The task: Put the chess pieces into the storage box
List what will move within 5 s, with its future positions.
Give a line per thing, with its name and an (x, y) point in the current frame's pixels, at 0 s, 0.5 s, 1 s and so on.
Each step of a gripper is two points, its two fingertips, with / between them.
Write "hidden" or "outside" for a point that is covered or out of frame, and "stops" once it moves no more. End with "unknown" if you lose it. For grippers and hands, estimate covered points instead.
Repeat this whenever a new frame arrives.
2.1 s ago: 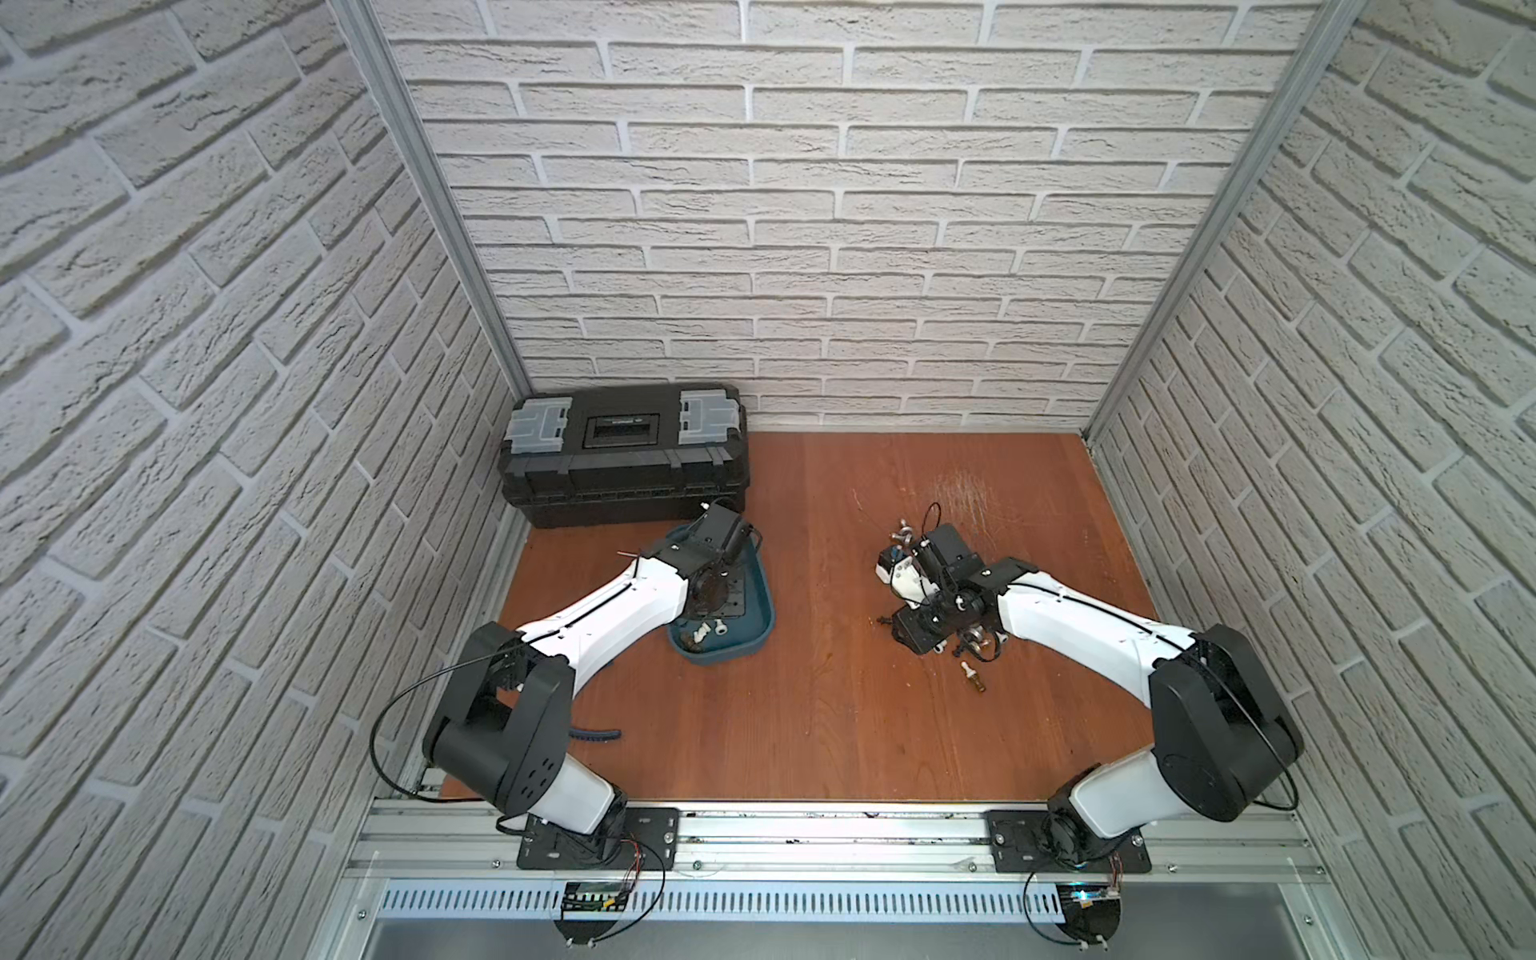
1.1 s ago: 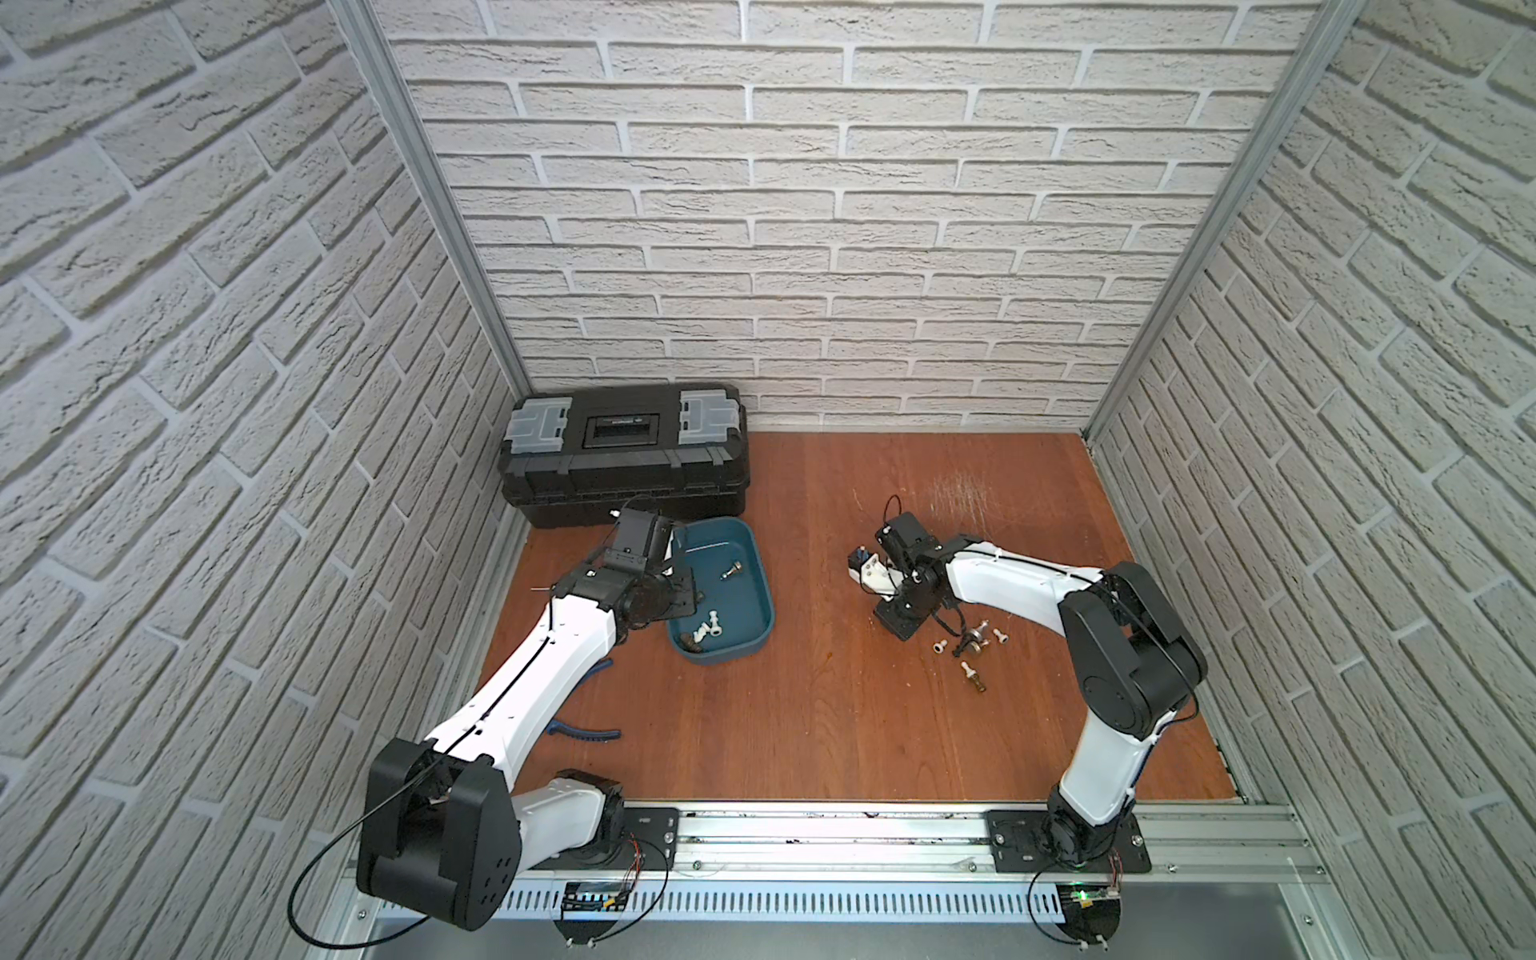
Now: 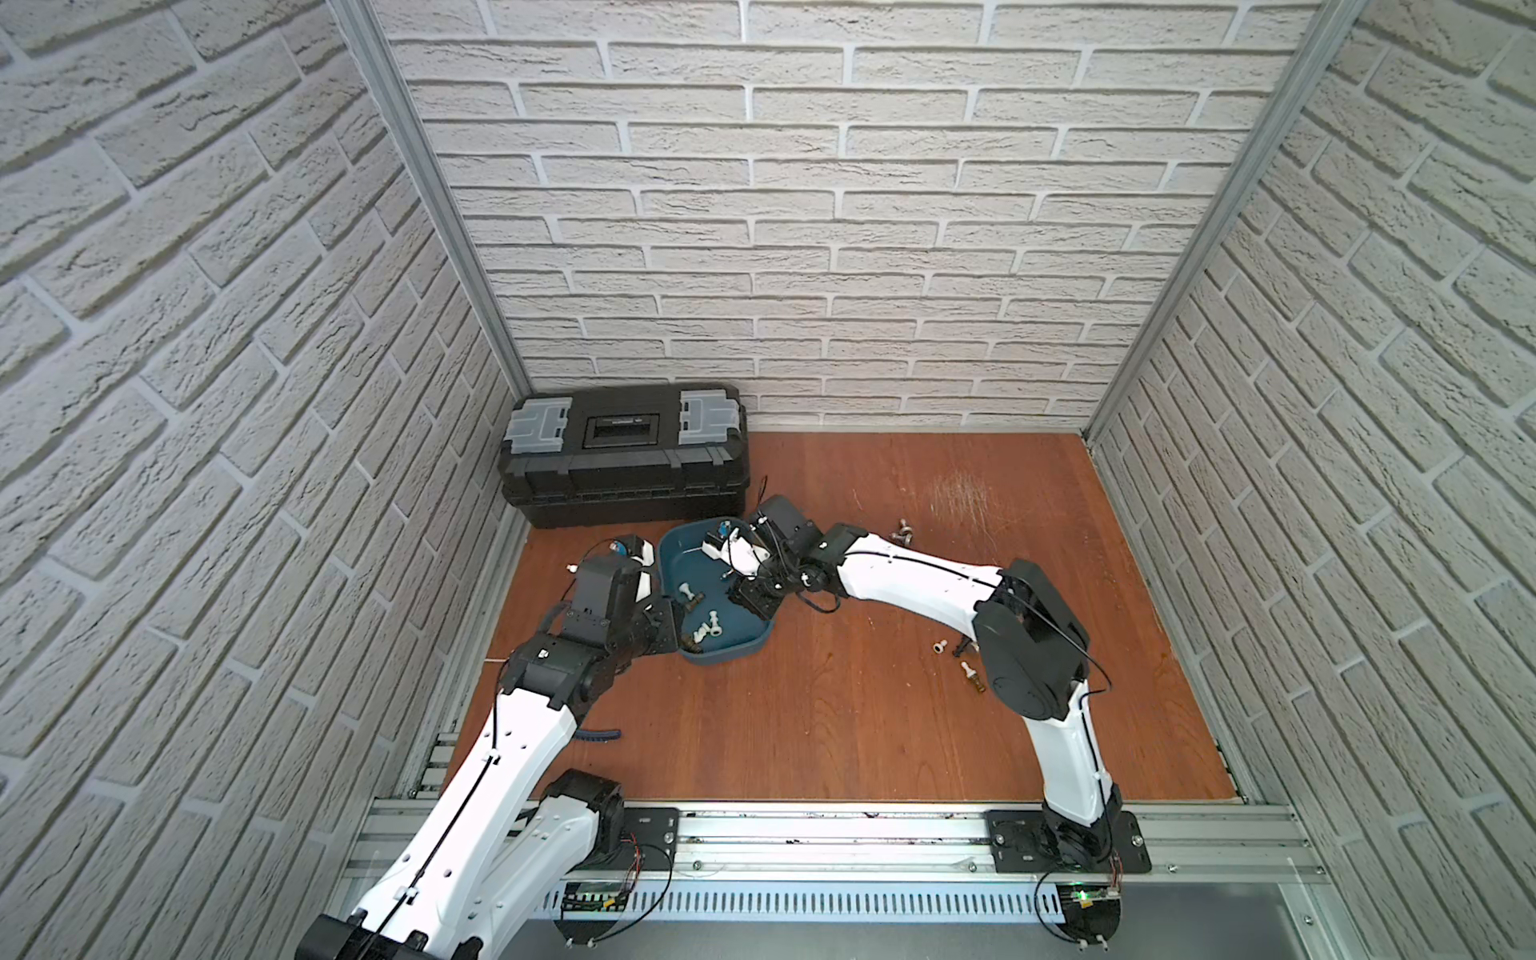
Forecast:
silver chess piece: hidden hidden (890, 559) hidden hidden hidden hidden hidden hidden hidden (725, 629)
robot's left gripper: (661, 617)/(683, 611) (660, 617)/(682, 611) (713, 621)/(736, 618) (840, 566)/(862, 566) (871, 560)/(892, 561) (879, 563)/(899, 566) (877, 563)/(891, 565) (878, 563)/(889, 565) (870, 549)/(881, 552) (760, 593)/(773, 594) (718, 612)/(742, 610)
robot's right gripper: (734, 598)/(738, 593) (728, 579)/(743, 563) (854, 546)/(873, 540) (958, 576)/(980, 576) (978, 560)/(1000, 563) (967, 568)/(987, 571) (963, 572)/(982, 575) (961, 573)/(980, 575) (953, 579)/(972, 582) (929, 587)/(948, 589) (911, 588)/(931, 587)

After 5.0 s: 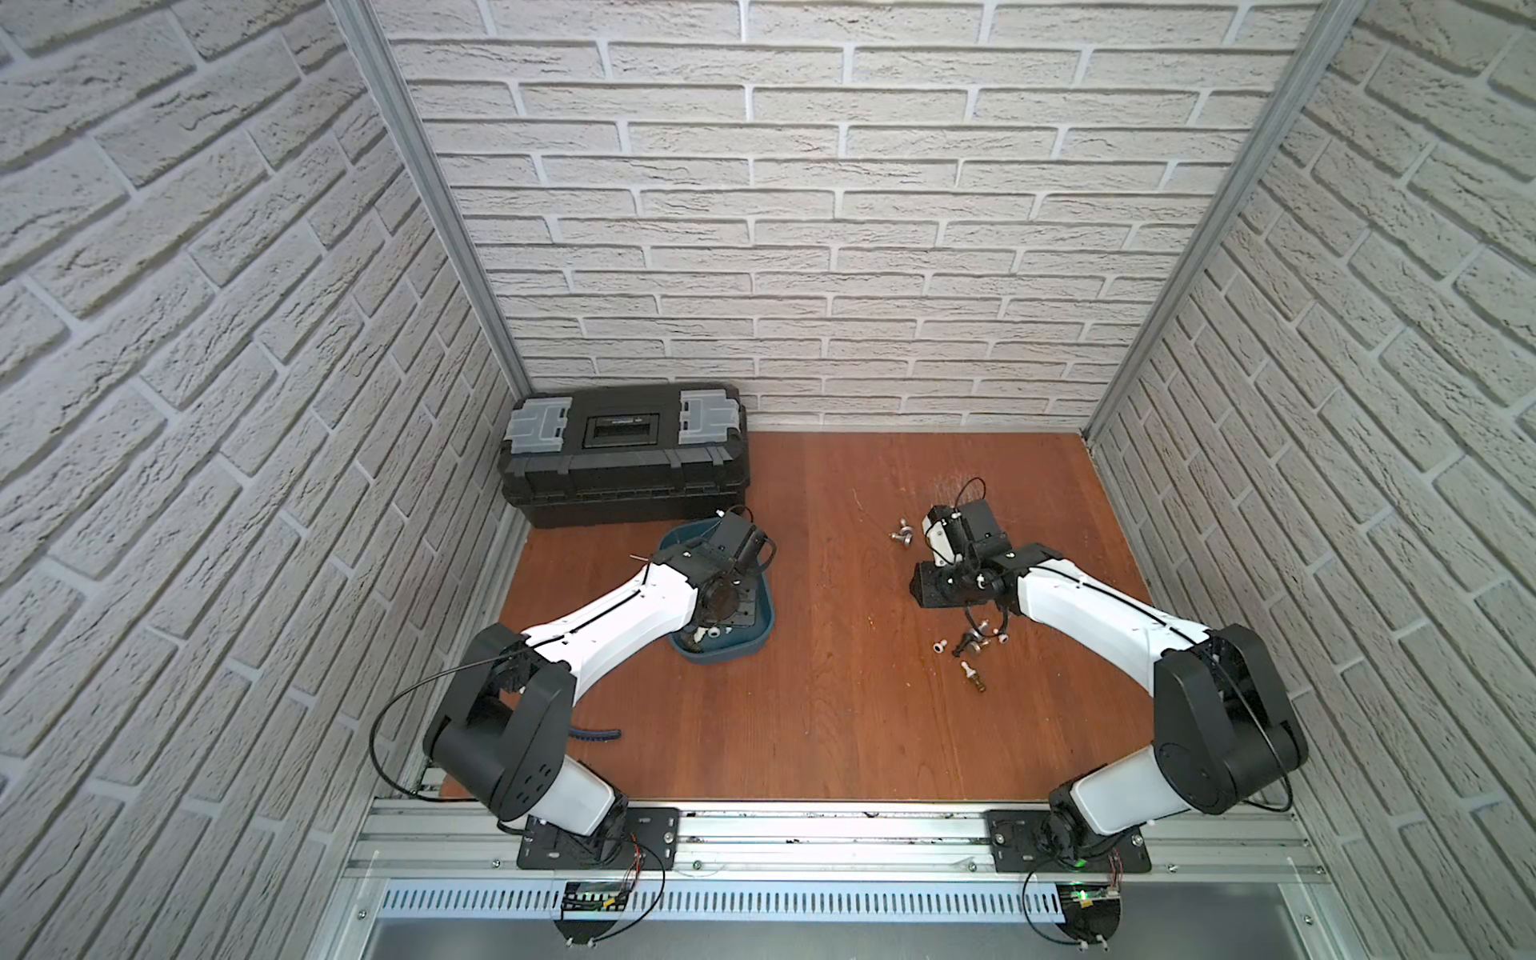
small black chess pawn: (917, 590) hidden hidden hidden hidden hidden hidden hidden (734, 610) hidden hidden
robot's left gripper: (718, 611)/(741, 609) (721, 580)/(747, 580) (700, 593)/(726, 591) (697, 594)/(723, 592) (695, 596)/(722, 593) (691, 596)/(717, 592) (649, 617)/(676, 611) (635, 633)/(662, 626) (649, 636)/(675, 629) (753, 619)/(778, 620) (898, 604)/(919, 613)
robot's right gripper: (912, 589)/(932, 588) (910, 588)/(931, 583) (908, 590)/(927, 584) (908, 591)/(924, 587) (909, 592)/(920, 590) (905, 590)/(913, 587) (776, 582)/(783, 578) (715, 609)/(729, 598) (756, 567)/(773, 556) (911, 579)/(932, 576) (1020, 568)/(1043, 574)

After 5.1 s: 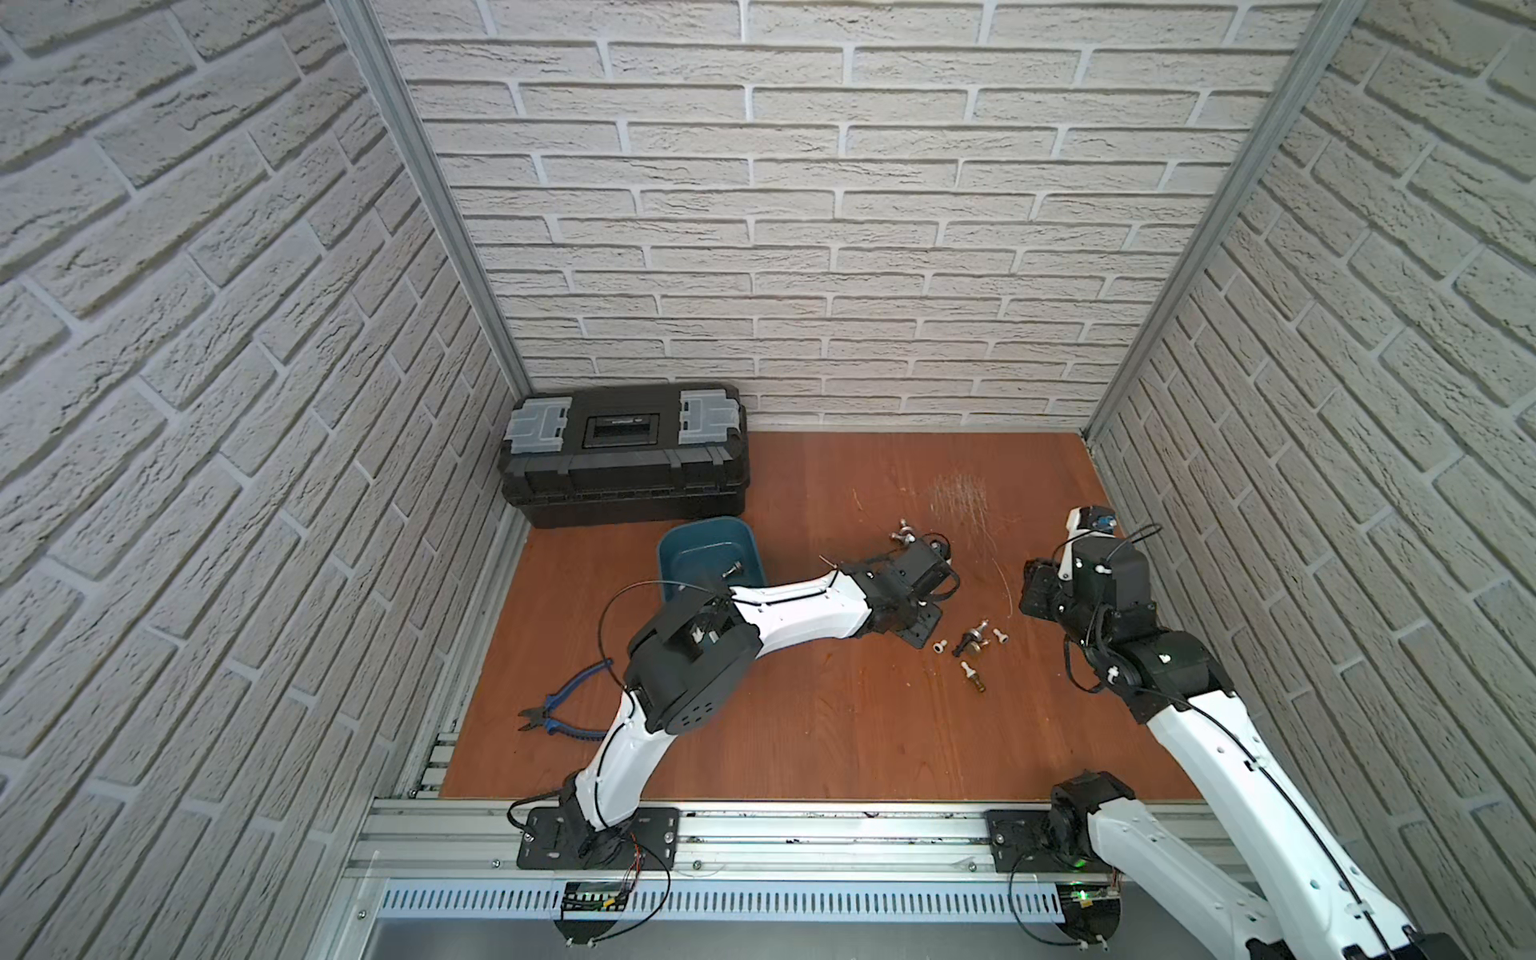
silver chess pawn: (902, 533) (902, 533) (902, 533) (902, 533) (902, 533) (902, 533) (902, 533) hidden hidden (893, 566) (884, 595)
robot's left gripper: (908, 611)/(927, 621) (931, 631)/(949, 641) (933, 643)/(946, 652) (936, 648)/(944, 654) (925, 633)/(933, 639) (760, 593)/(771, 594) (697, 619)/(711, 617) (701, 612)/(718, 610) (698, 609)/(715, 606) (705, 614)/(721, 611) (736, 621)/(754, 620)
robot's right gripper: (1027, 565)/(1050, 571) (1030, 572)/(1052, 578) (1026, 574)/(1048, 579) (1024, 575)/(1046, 581) (1019, 576)/(1041, 582) (976, 587)/(995, 591) (912, 539)/(930, 541) (894, 524)/(913, 524) (896, 535)/(912, 535) (896, 552)/(907, 552) (885, 589)/(895, 590)

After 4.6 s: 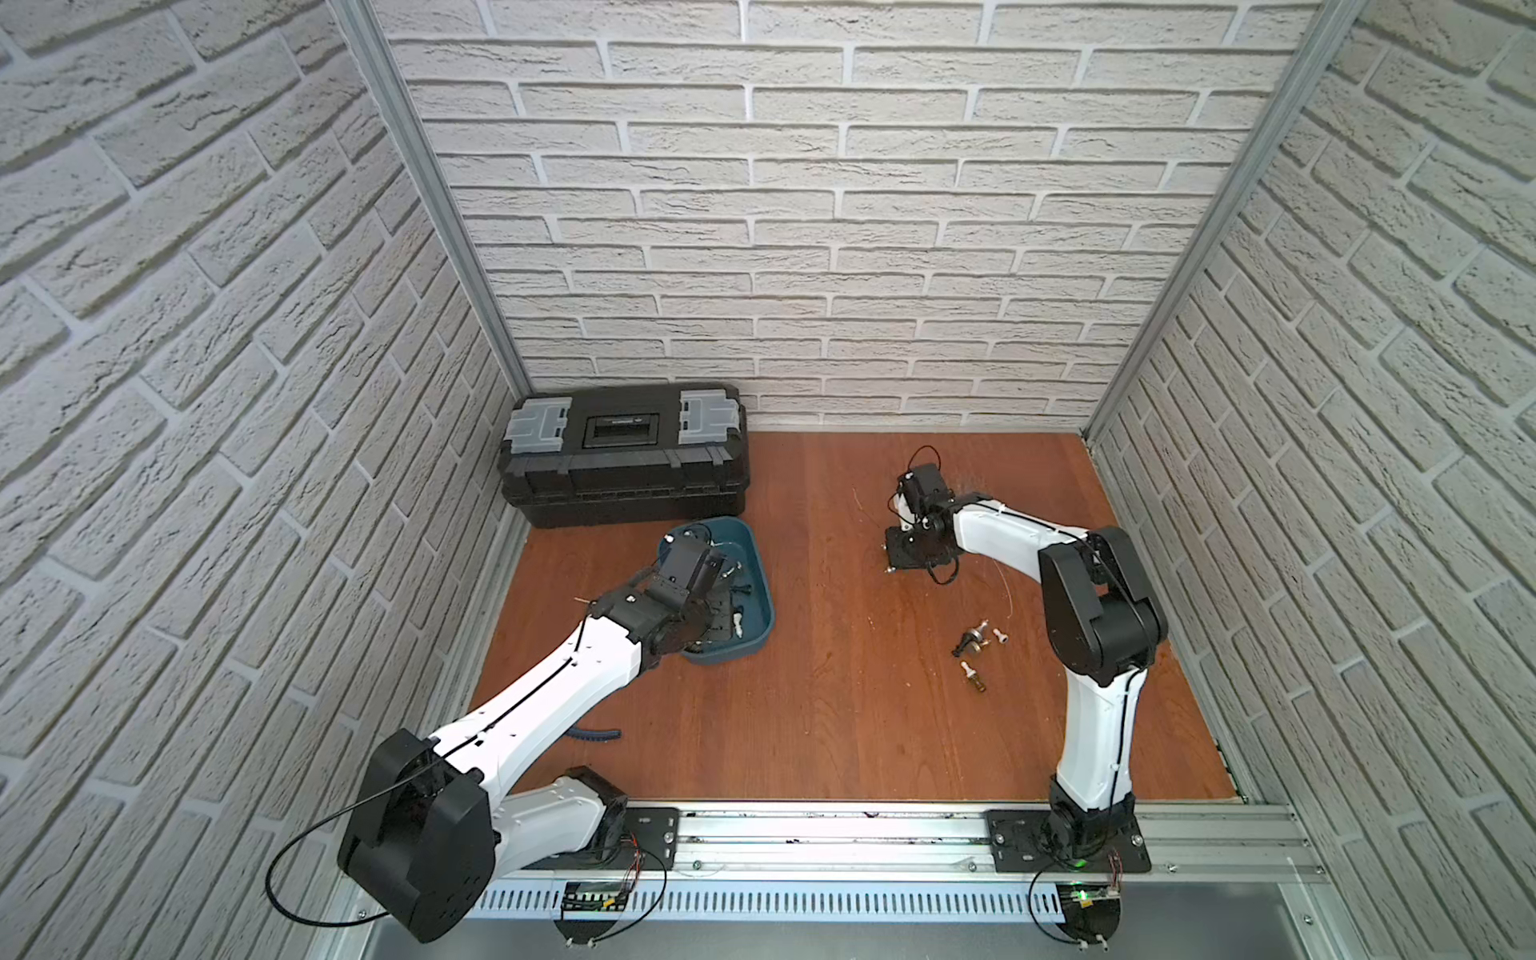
silver chess pawn: (893, 566) (883, 601) (879, 618) (868, 624) (856, 624) (850, 624) hidden hidden hidden hidden hidden
robot's left gripper: (706, 615)/(724, 612) (755, 619)/(772, 619) (796, 604)/(813, 605) (725, 593)/(744, 591) (655, 635)/(675, 628) (660, 646)/(680, 640) (745, 614)/(767, 612) (836, 602)/(860, 604) (862, 611)/(889, 613) (862, 627)/(886, 629) (864, 631)/(879, 632)
robot's right gripper: (893, 559)/(904, 559) (884, 597)/(895, 597) (877, 579)/(886, 580) (823, 587)/(832, 586) (727, 609)/(738, 604) (732, 595)/(750, 586) (874, 591)/(895, 585) (965, 593)/(989, 593) (963, 600)/(987, 600) stops

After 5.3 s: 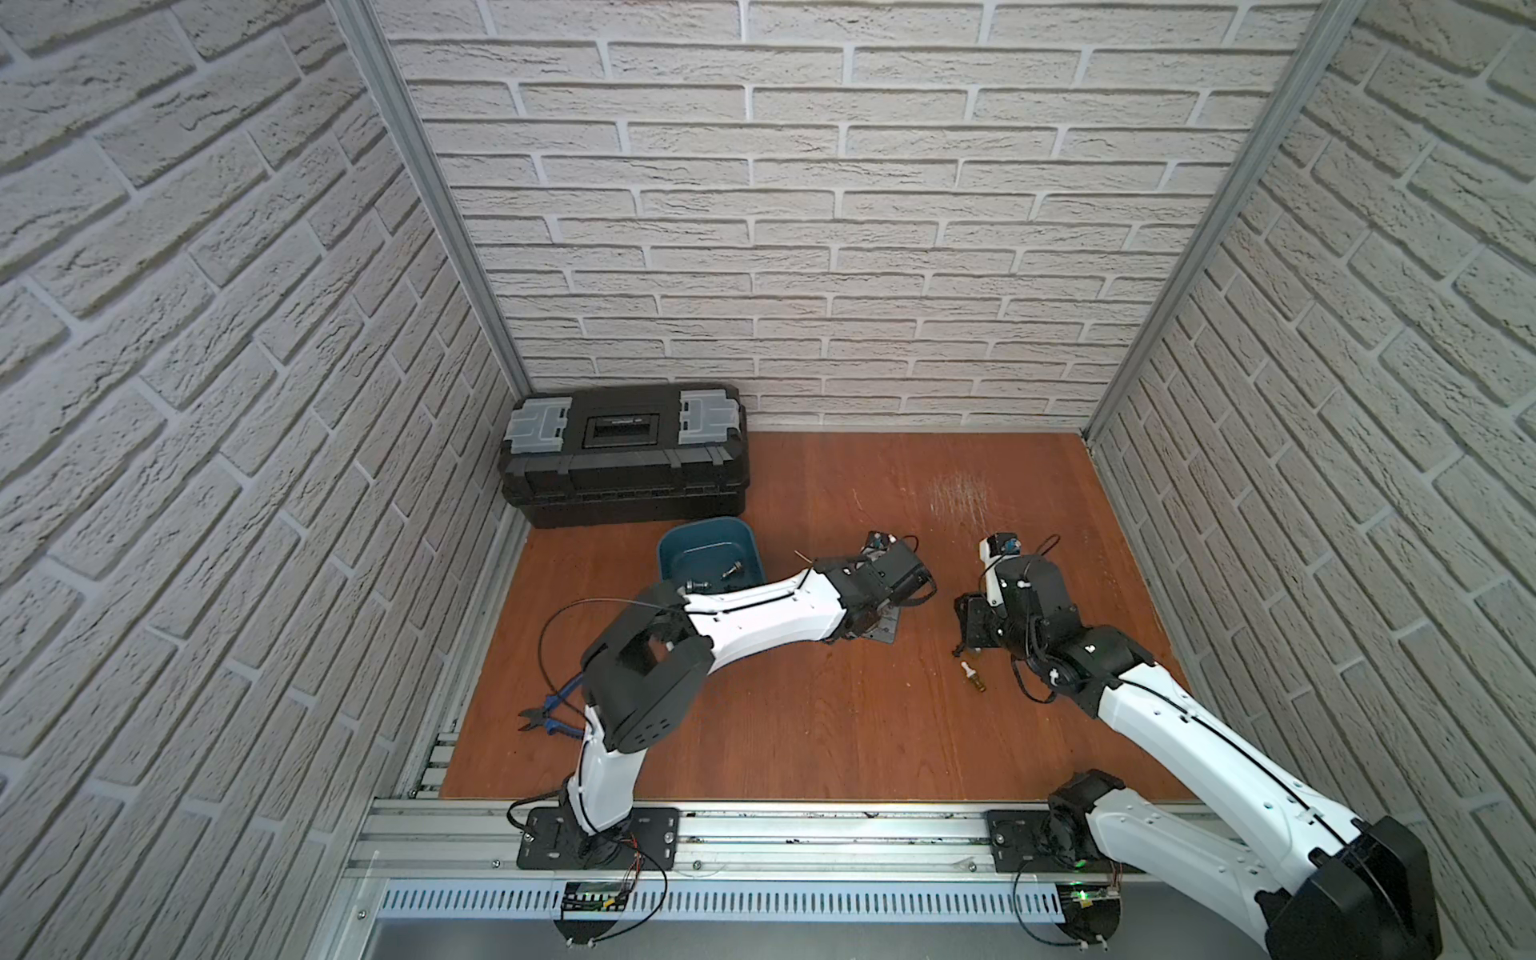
gold chess piece: (972, 677) (972, 677) (972, 677) (972, 677) (972, 677) hidden hidden hidden (914, 672) (908, 665) (910, 658)
robot's left gripper: (858, 612)/(873, 614) (719, 592)/(735, 590) (695, 576)/(710, 573) (706, 558)/(728, 555) (753, 551)/(775, 551) (746, 573)/(769, 573) (753, 579)/(776, 579) (773, 587)/(796, 587) (855, 611)/(877, 609) (899, 629)/(918, 623) (899, 644)/(916, 638)
robot's right gripper: (957, 603)/(980, 603) (949, 601)/(971, 602) (947, 598)/(970, 599) (968, 602)/(994, 603) (973, 660)/(998, 663) (965, 672)/(986, 674) (962, 679)/(976, 681) (955, 687)/(964, 689) (921, 689)/(928, 691) (906, 678)/(912, 678) (906, 665)/(913, 666)

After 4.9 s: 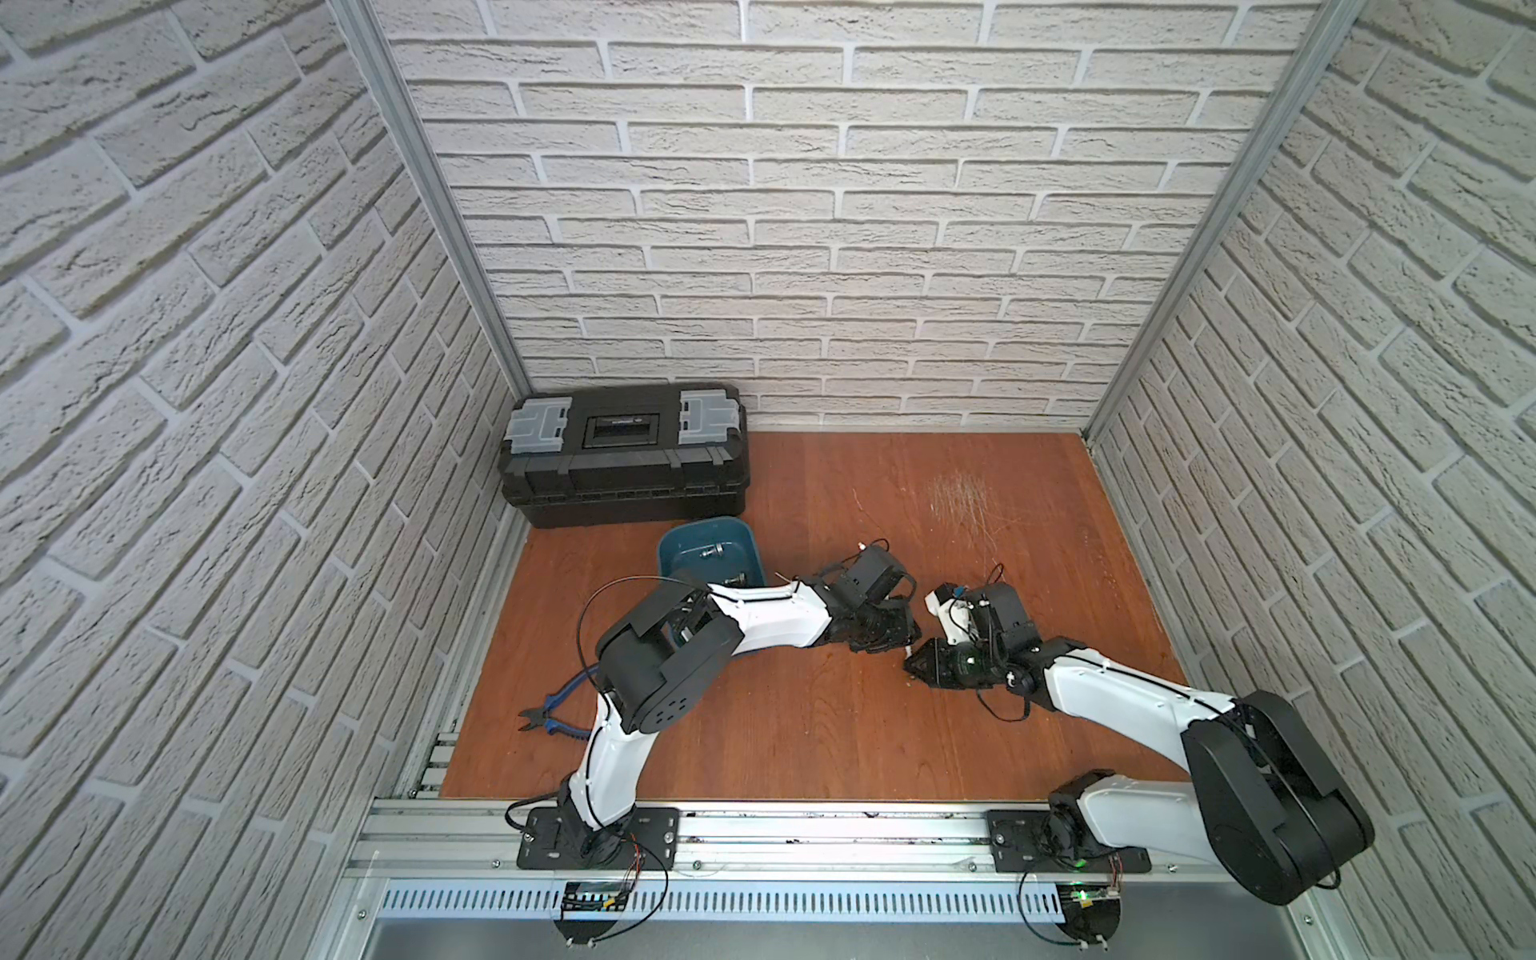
robot's left gripper: (902, 640)/(919, 634) (906, 645)/(916, 640) (907, 643)/(911, 642) (881, 615)/(886, 613) (805, 560)/(810, 558) (695, 582)/(701, 580) (692, 587)/(711, 580) (685, 596)/(704, 588) (684, 610)/(703, 602) (695, 614)/(715, 606) (697, 618)/(717, 609)
robot's right gripper: (906, 667)/(913, 668) (904, 661)/(910, 662) (904, 660)/(911, 661) (913, 669)/(920, 670) (916, 666)/(934, 669) (924, 667)/(943, 669) (929, 664)/(949, 663) (921, 652)/(941, 651) (919, 667)/(938, 665) (903, 680)/(922, 674) (904, 681)/(921, 676)

